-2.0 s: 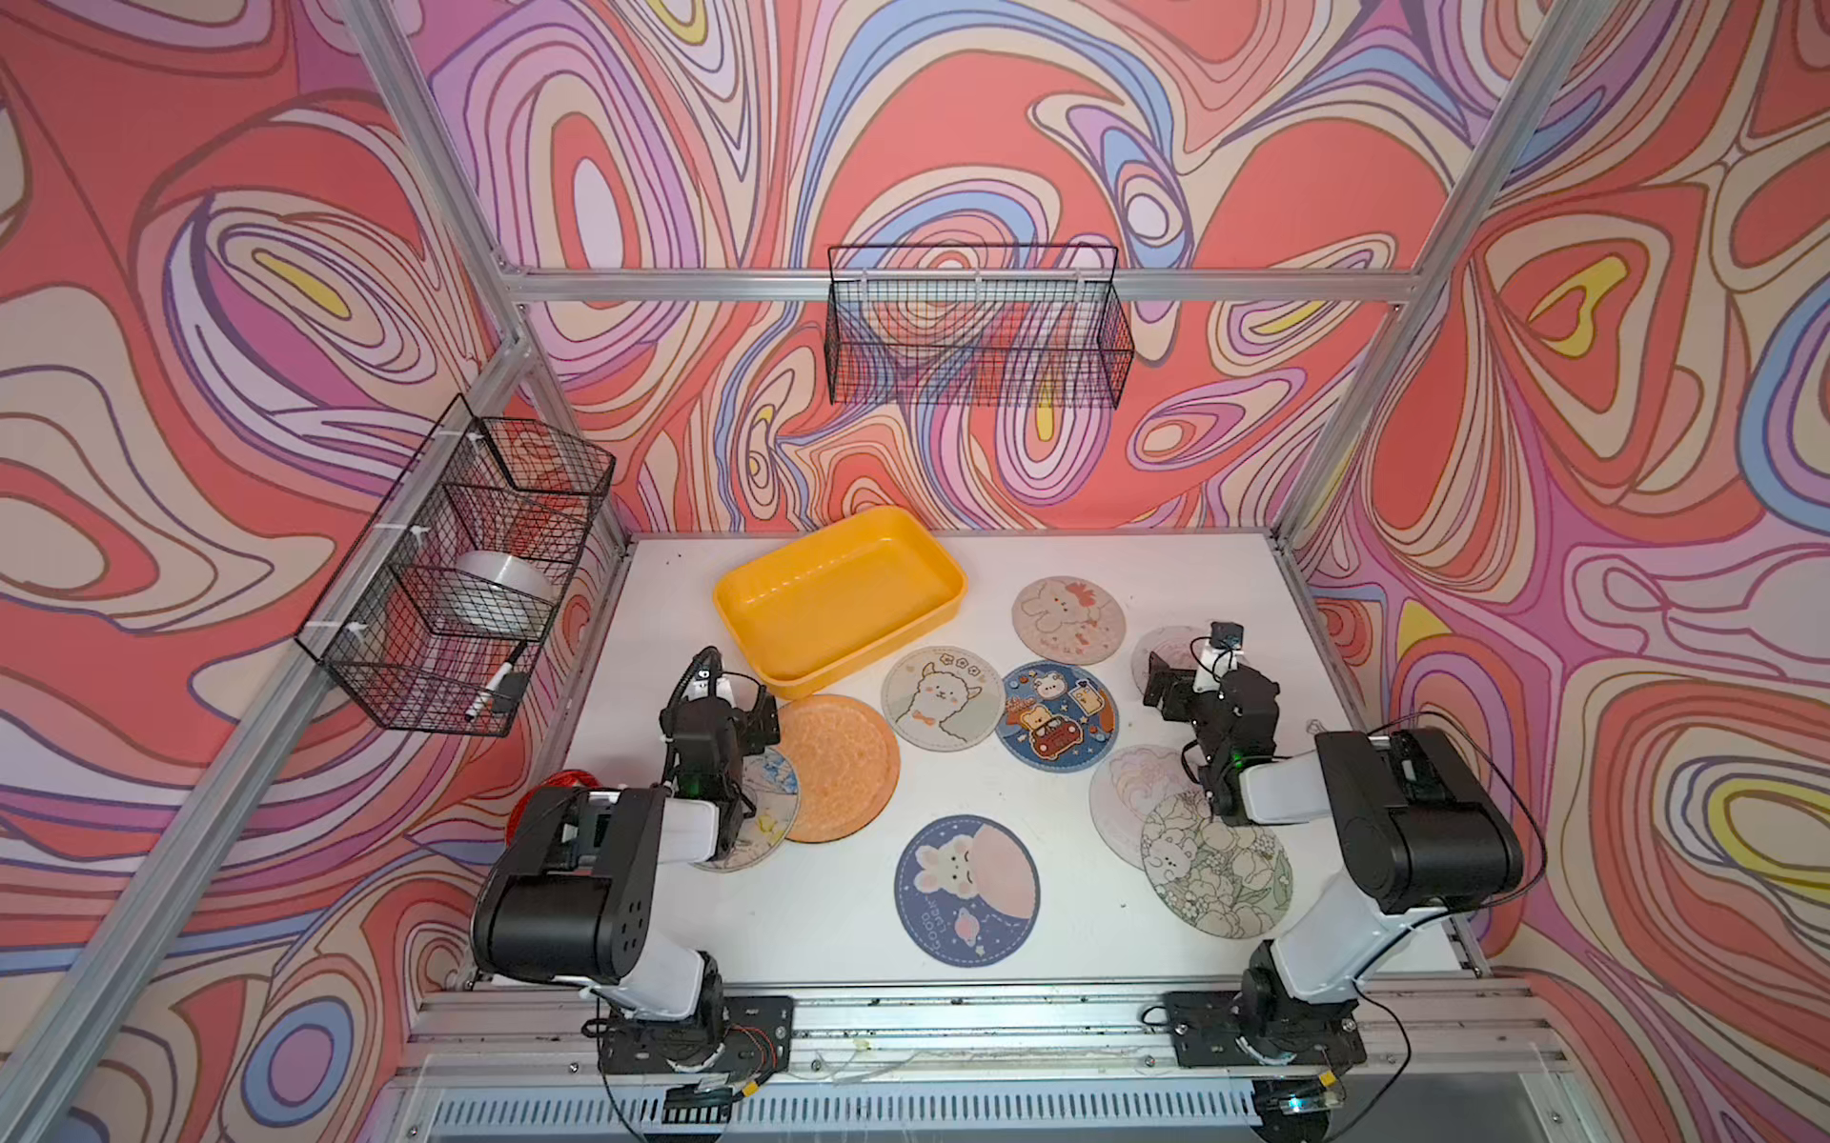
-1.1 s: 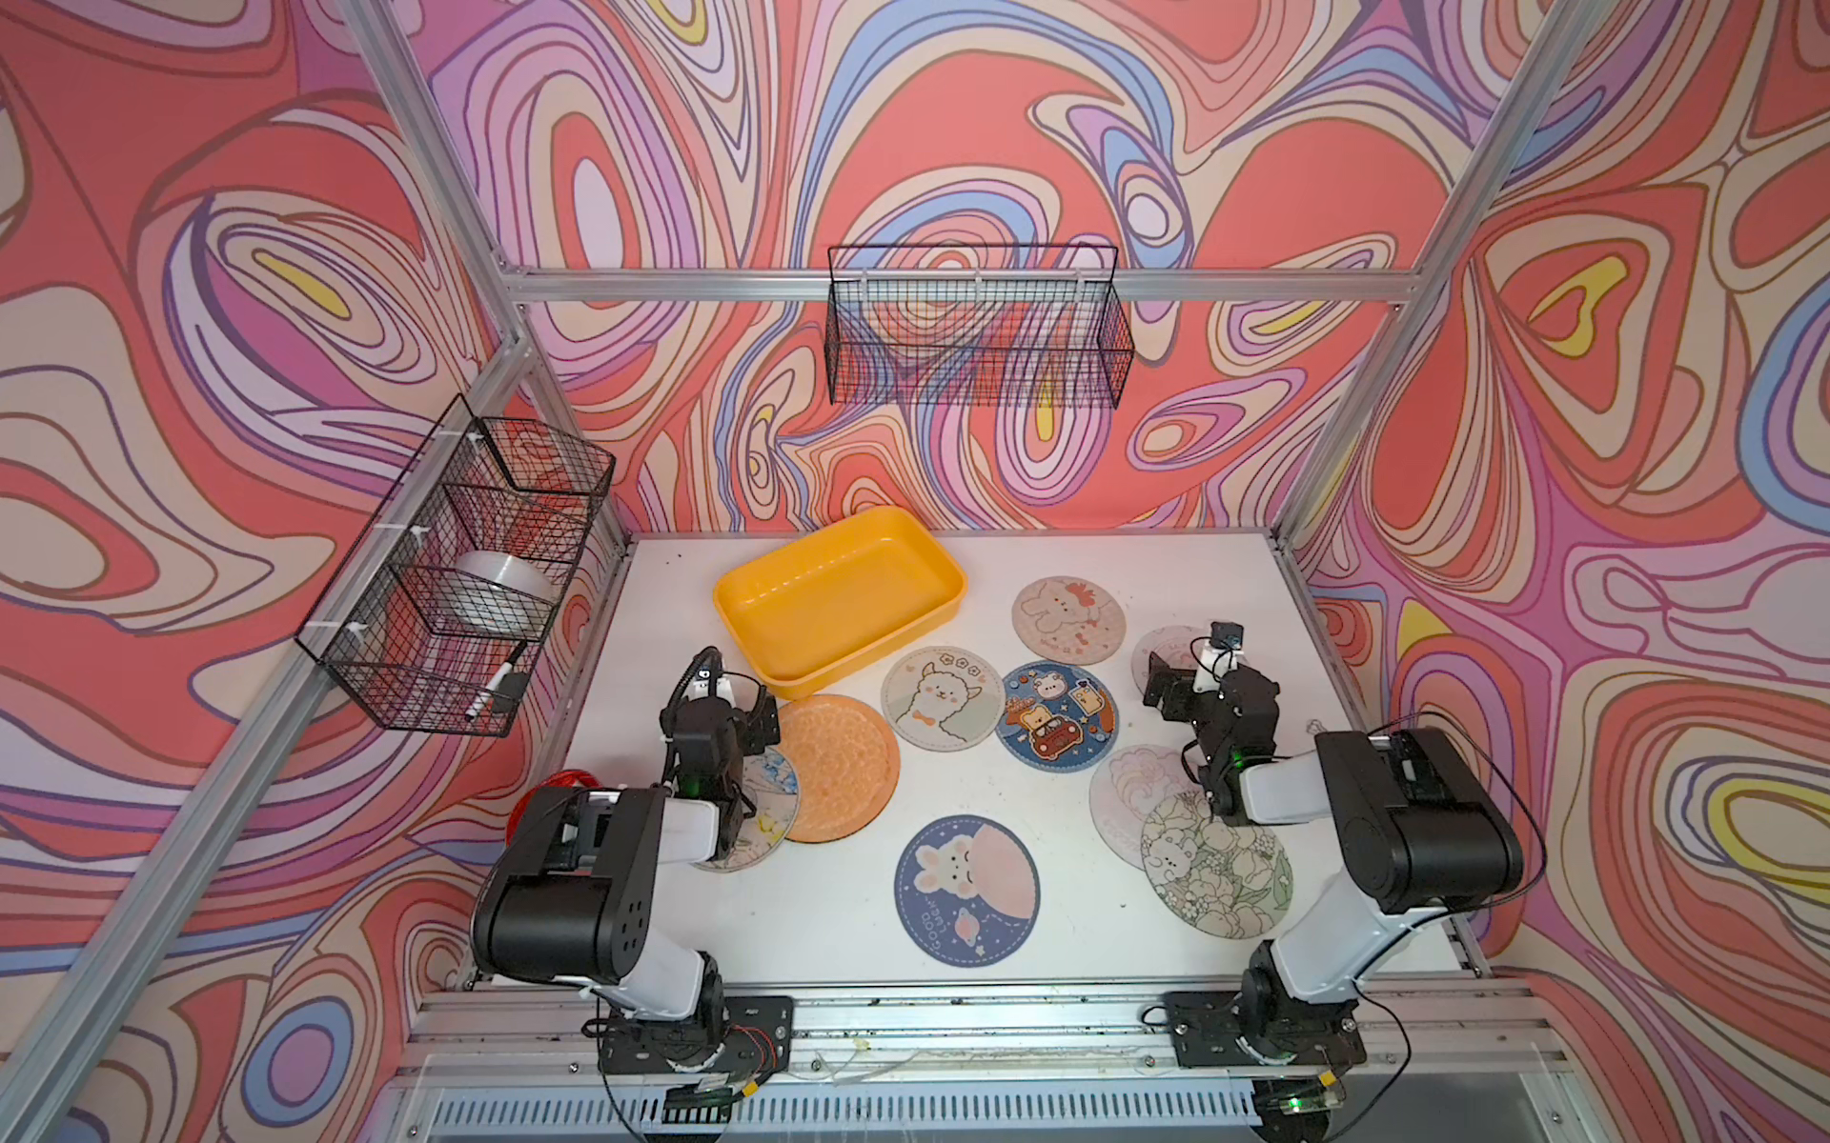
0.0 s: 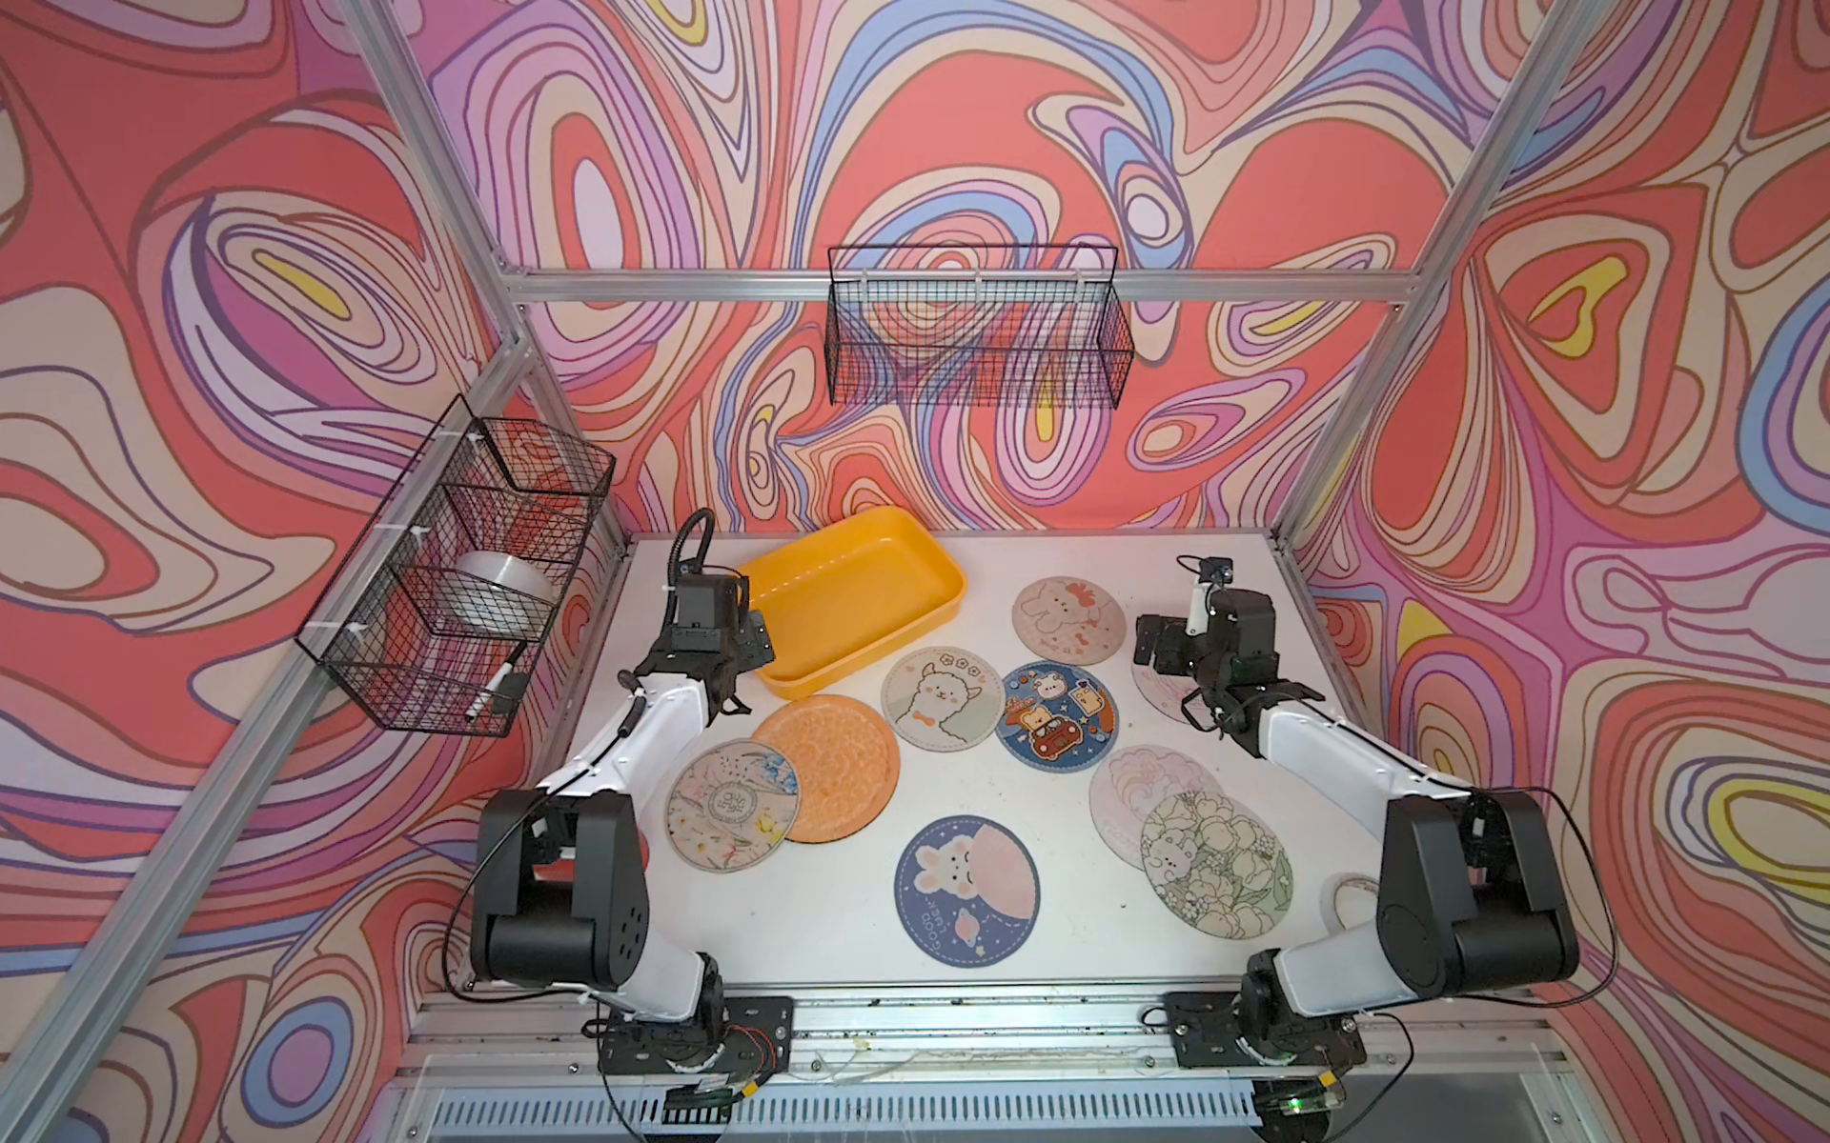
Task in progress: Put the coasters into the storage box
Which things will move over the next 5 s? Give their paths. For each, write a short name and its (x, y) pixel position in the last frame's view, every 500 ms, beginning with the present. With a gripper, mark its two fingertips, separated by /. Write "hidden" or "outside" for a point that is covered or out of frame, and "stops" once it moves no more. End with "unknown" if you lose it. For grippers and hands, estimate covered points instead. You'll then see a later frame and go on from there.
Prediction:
yellow storage box: (838, 597) (838, 597) (840, 597) (859, 600) (864, 583) (869, 574) stops
robot's left gripper: (693, 649)/(752, 631) (737, 675)/(768, 661) (750, 667)/(764, 661) (754, 654)/(759, 652) (757, 628)/(762, 626) (760, 614)/(765, 613) (769, 610)/(774, 609) (771, 610)/(796, 605) (743, 633)/(806, 618) (810, 738)/(871, 729) (869, 839)/(915, 842)
robot's right gripper: (1137, 621)/(1205, 626) (1108, 620)/(1175, 623) (1096, 622)/(1163, 623) (1096, 621)/(1163, 622) (1088, 618)/(1155, 618) (1082, 617)/(1150, 616) (1080, 620)/(1147, 618) (1082, 619)/(1150, 618) (1075, 652)/(1141, 656) (1037, 746)/(1101, 751) (1003, 839)/(1069, 837)

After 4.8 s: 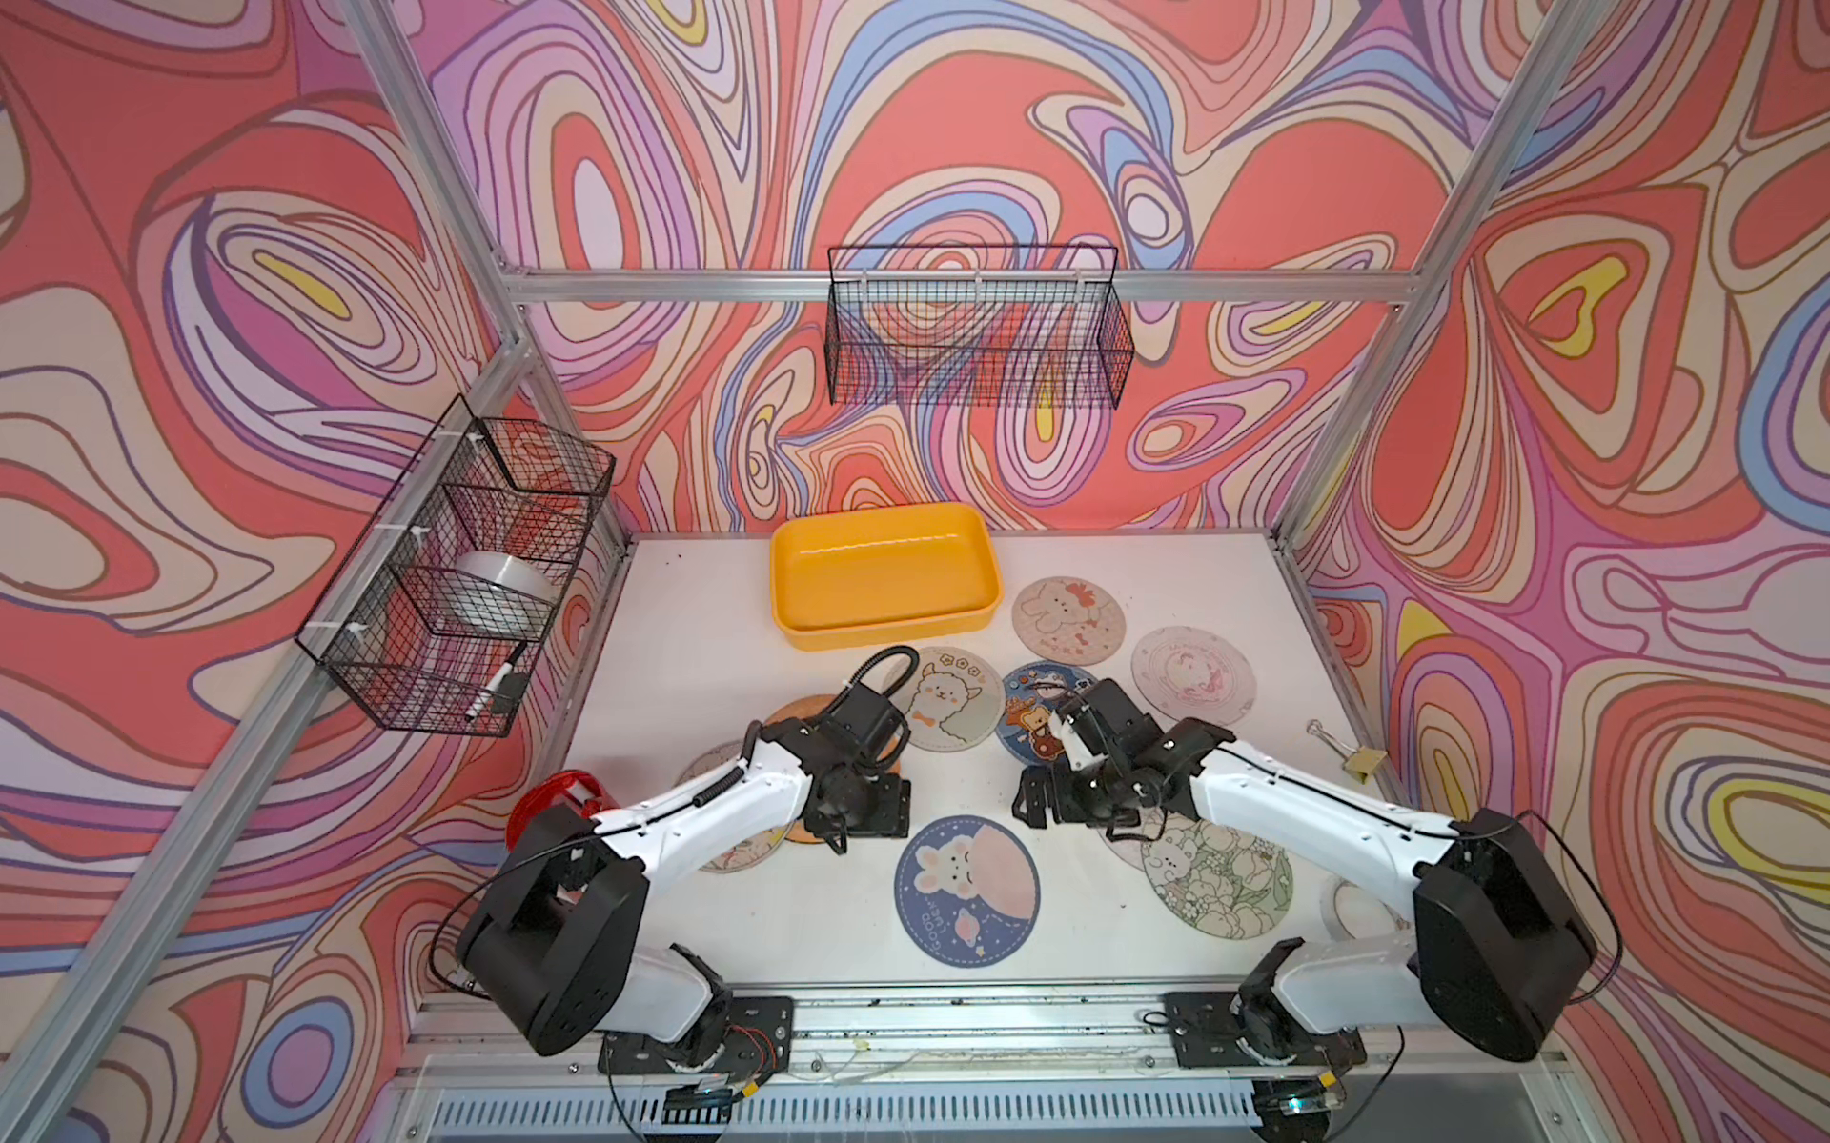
blue coaster with pink mouse: (966, 889) (966, 889) (966, 889) (966, 889) (968, 890) (965, 870) (965, 791) (926, 655) (913, 590) (884, 571) (915, 583)
robot's left gripper: (856, 824)/(907, 824) (877, 854)/(921, 861) (895, 856)/(933, 864) (904, 859)/(938, 868) (908, 860)/(941, 869) (894, 835)/(947, 847) (840, 782)/(911, 785) (823, 786)/(895, 784) (815, 787)/(887, 780) stops
robot's right gripper: (1015, 812)/(1080, 813) (997, 861)/(1064, 859) (999, 879)/(1058, 880) (990, 876)/(1039, 879) (1001, 878)/(1026, 880) (1011, 869)/(1013, 869) (964, 769)/(966, 769) (926, 643)/(929, 643) (927, 576)/(929, 576) (898, 560)/(899, 560) (931, 576)/(947, 583)

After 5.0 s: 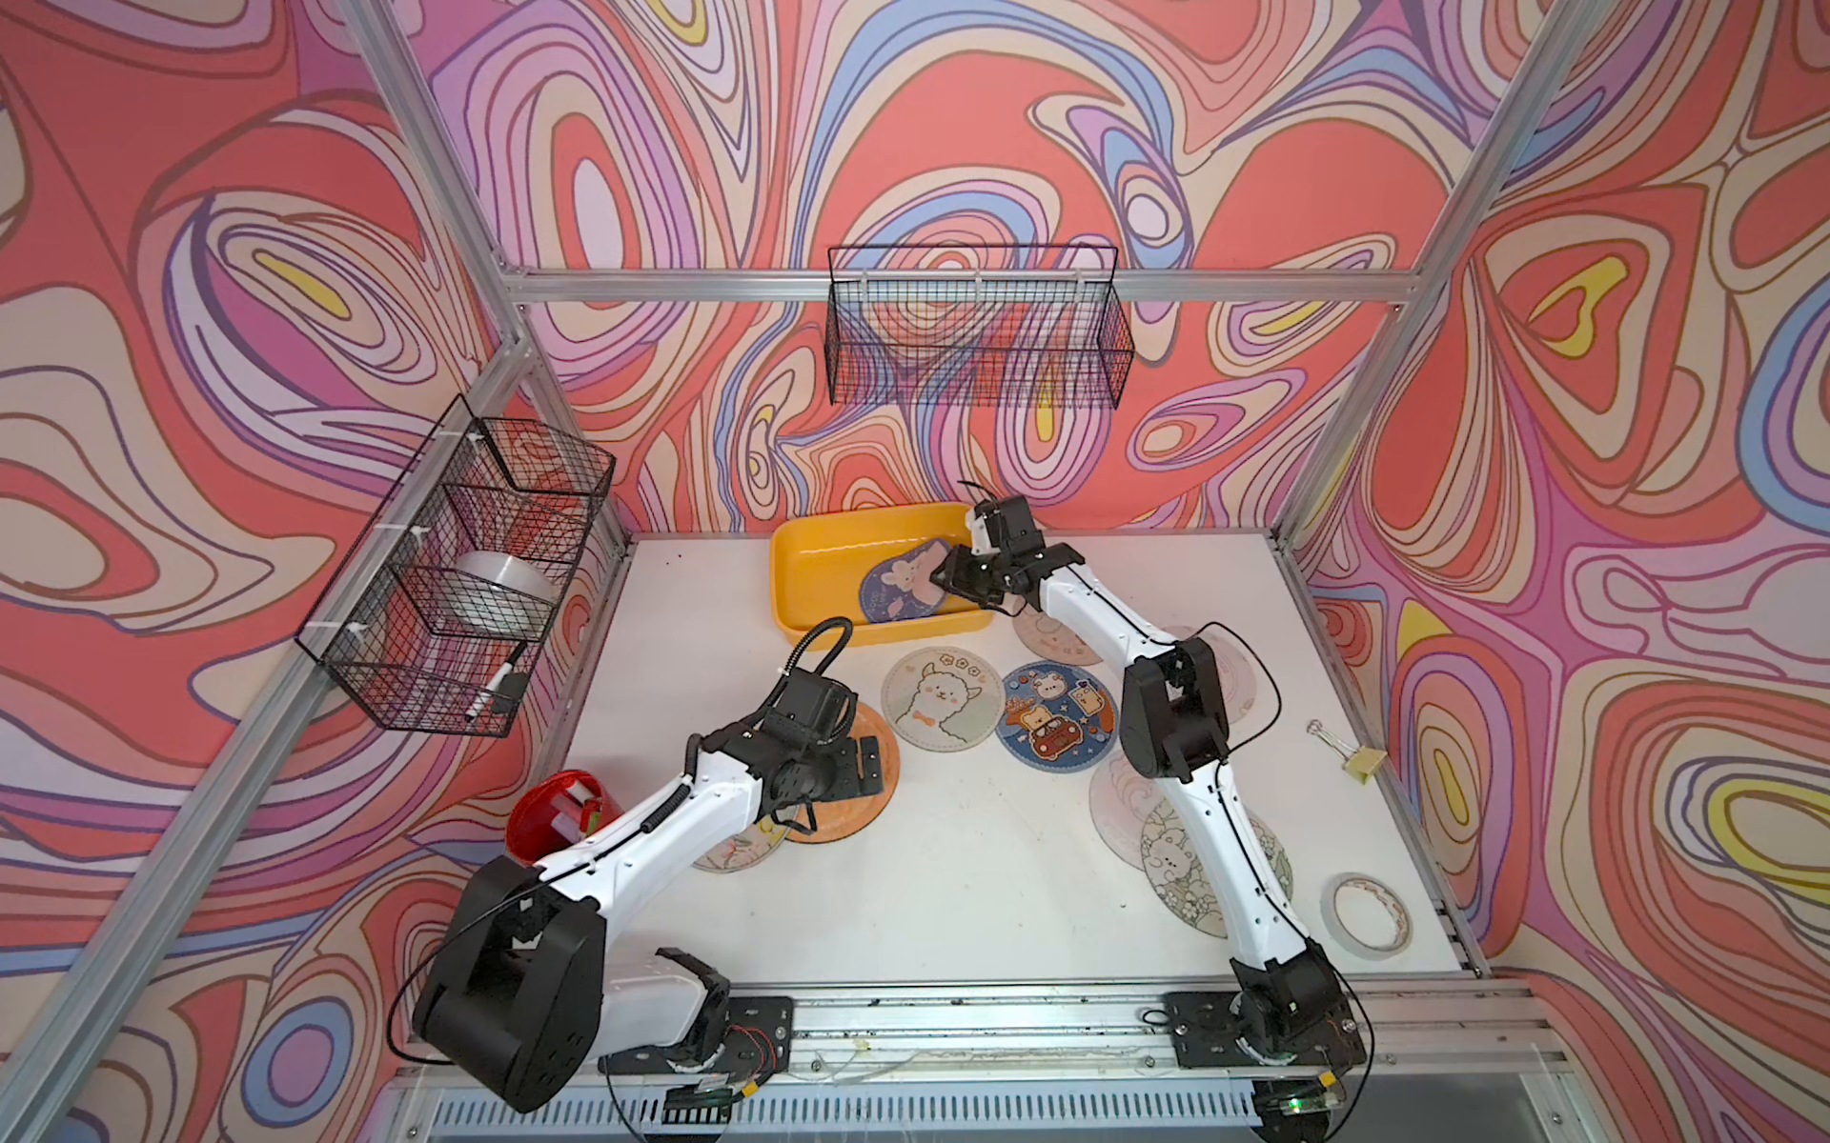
beige alpaca coaster: (941, 697) (941, 697) (941, 697) (941, 697) (941, 697) (941, 697) (941, 697) (941, 697) (941, 693) (956, 640) (919, 565)
robot's left gripper: (807, 781)/(877, 770) (815, 768)/(883, 756) (825, 743)/(892, 732) (853, 696)/(910, 687) (866, 697)/(915, 692) (875, 696)/(920, 690) (882, 698)/(924, 693) (885, 698)/(924, 693) (883, 694)/(928, 686) (864, 705)/(913, 693) (850, 727)/(903, 714)
robot's right gripper: (931, 576)/(947, 583) (936, 572)/(969, 583) (956, 588)/(992, 600) (977, 645)/(1014, 654) (985, 669)/(1021, 677) (984, 687)/(1019, 694) (978, 692)/(1009, 698) (984, 696)/(991, 698) (984, 690)/(986, 691) (961, 620)/(963, 620) (930, 549)/(932, 549)

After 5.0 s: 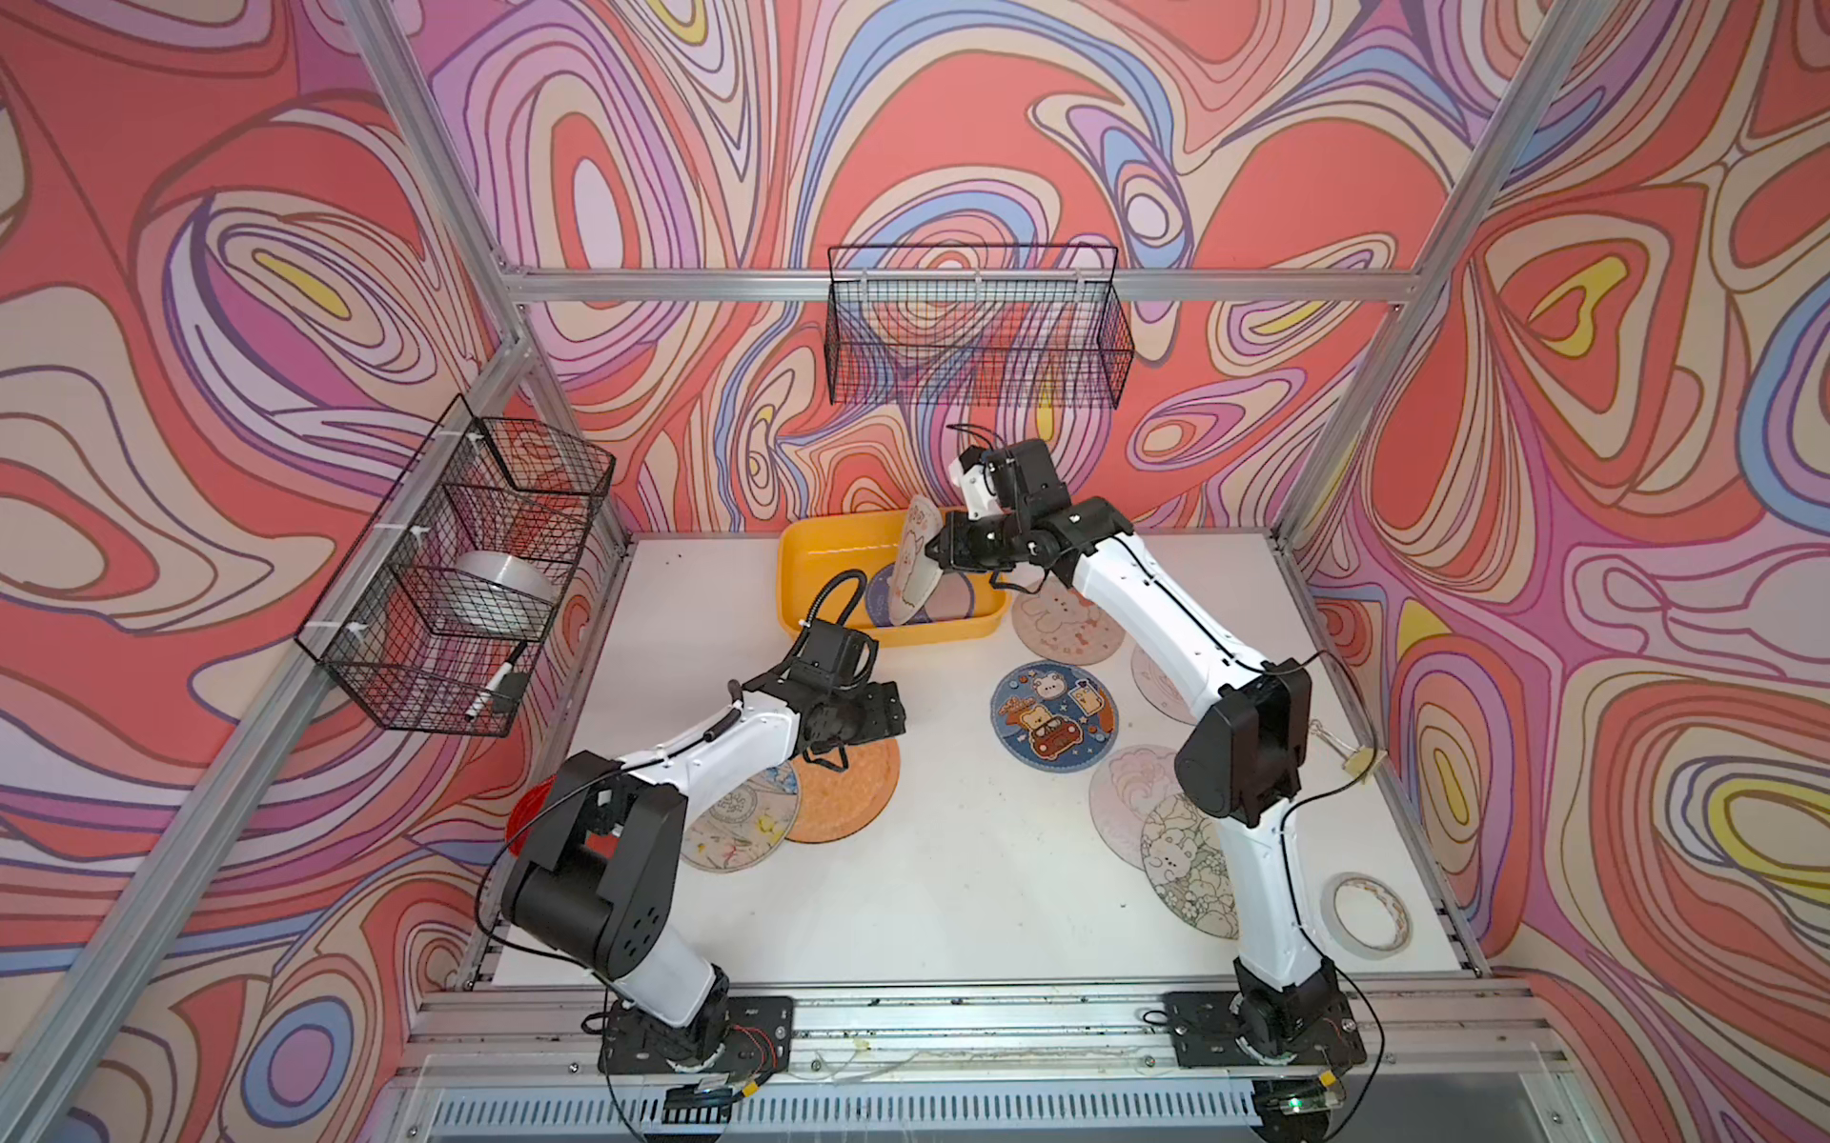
beige alpaca coaster: (915, 560) (900, 560) (901, 574) (905, 589) stops
blue coaster with bears and red car: (1052, 714) (1052, 714) (1052, 714) (1052, 714) (1052, 714) (1052, 714) (1052, 714) (1050, 716) (1025, 723) (987, 730) (975, 732)
robot's left gripper: (850, 728)/(903, 714) (847, 734)/(901, 720) (848, 732)/(902, 718) (847, 734)/(903, 719) (850, 728)/(908, 713) (867, 733)/(927, 721) (885, 737)/(946, 727) (891, 738)/(952, 728) (892, 741)/(954, 731) (895, 733)/(956, 724) (902, 722)/(948, 718)
robot's right gripper: (927, 549)/(930, 550) (905, 549)/(906, 549) (903, 573)/(905, 574) (927, 590)/(962, 596) (957, 584)/(999, 588) (1045, 649)/(1090, 655) (1071, 673)/(1117, 679) (1063, 688)/(1110, 697) (1044, 696)/(1088, 708) (999, 717)/(1043, 724) (1009, 723)/(1053, 727)

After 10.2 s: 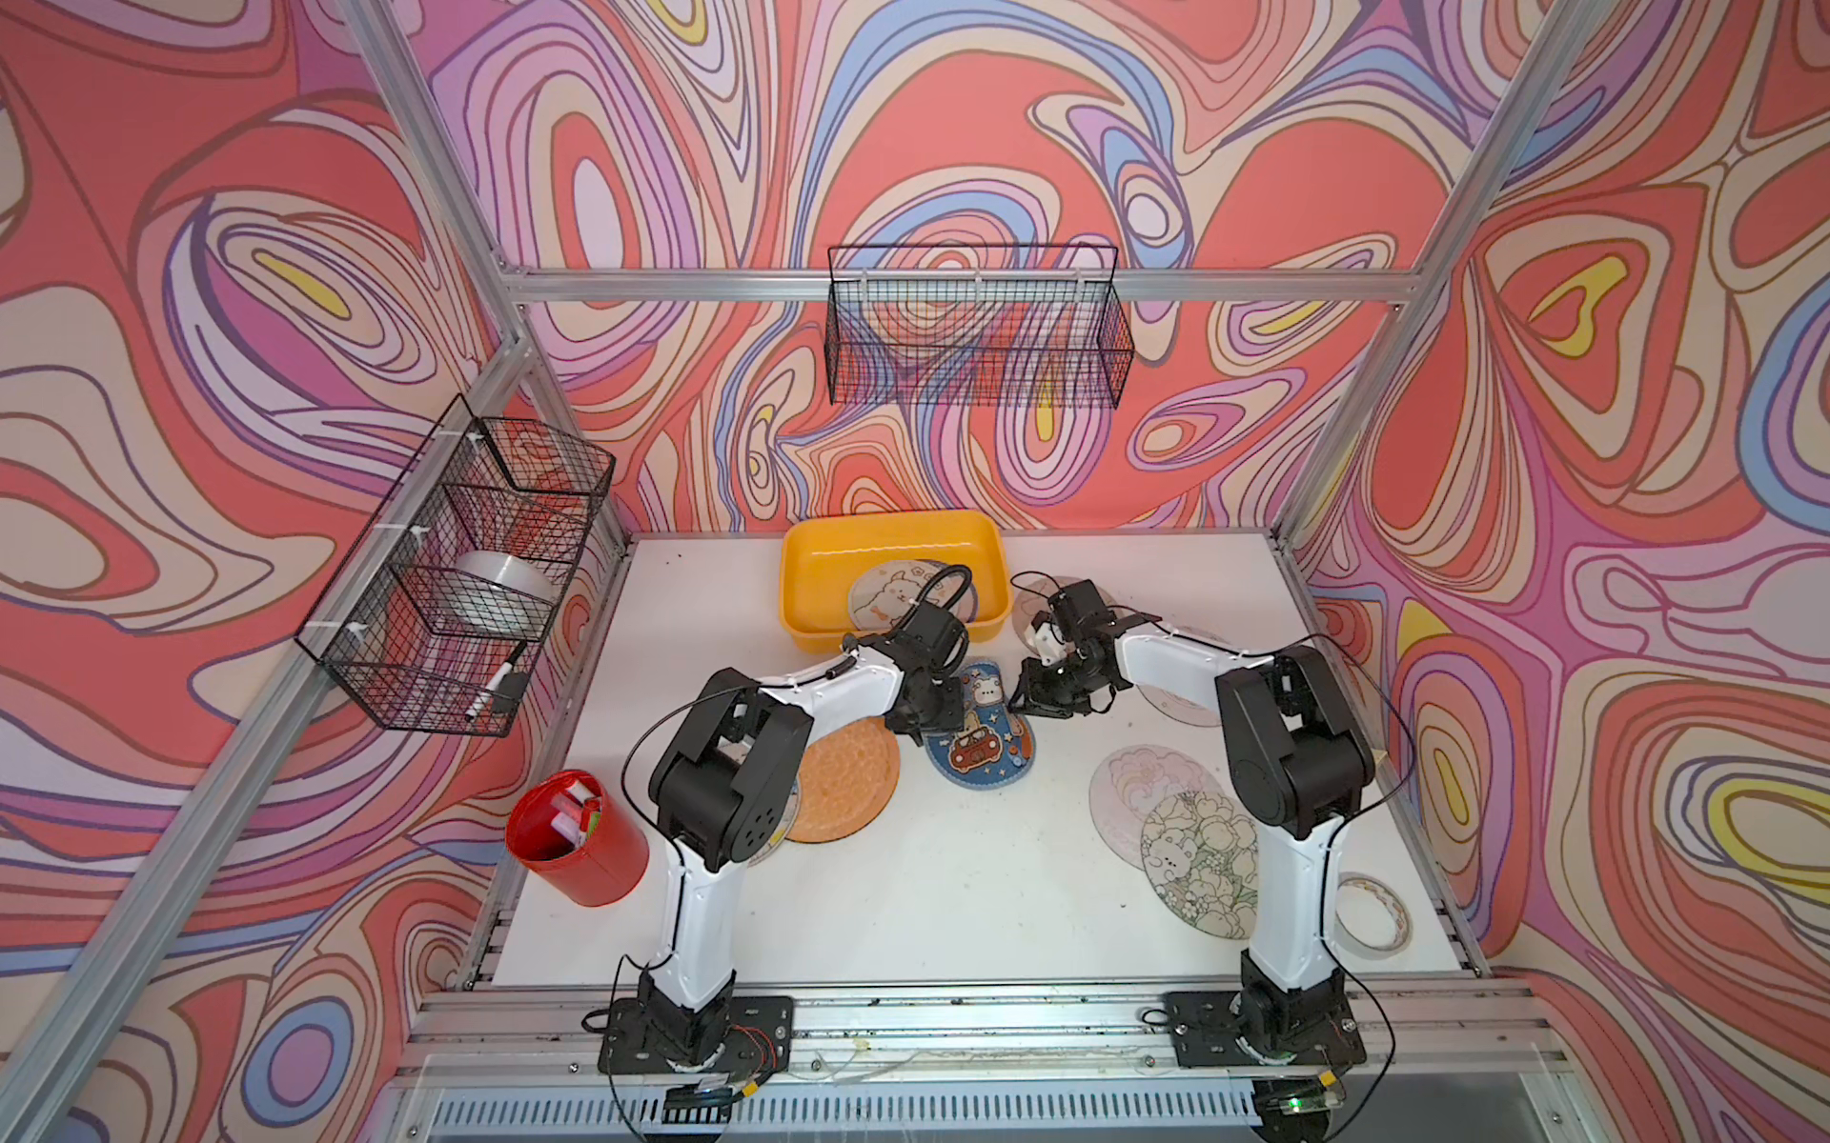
blue coaster with bears and red car: (975, 723) (984, 726) (991, 721) (1009, 723) (1018, 734) (1012, 740) (998, 766) (999, 766) (1001, 767) (1008, 741) (1024, 680)
robot's left gripper: (927, 724)/(961, 722) (942, 721)/(964, 719) (954, 719)/(966, 718) (953, 720)/(975, 718) (951, 719)/(994, 716) (941, 732)/(996, 726) (940, 736)/(993, 727) (934, 755)/(977, 747) (939, 756)/(975, 750) (934, 759)/(976, 750) (896, 765)/(946, 750)
robot's right gripper: (1010, 711)/(1023, 714) (1014, 721)/(1028, 723) (1026, 726)/(1043, 729) (1059, 733)/(1087, 736) (1039, 693)/(1085, 700) (1020, 698)/(1063, 708) (1022, 732)/(1069, 741) (1021, 723)/(1062, 730) (1022, 732)/(1044, 736) (1032, 736)/(1034, 736) (1015, 627)/(1018, 627)

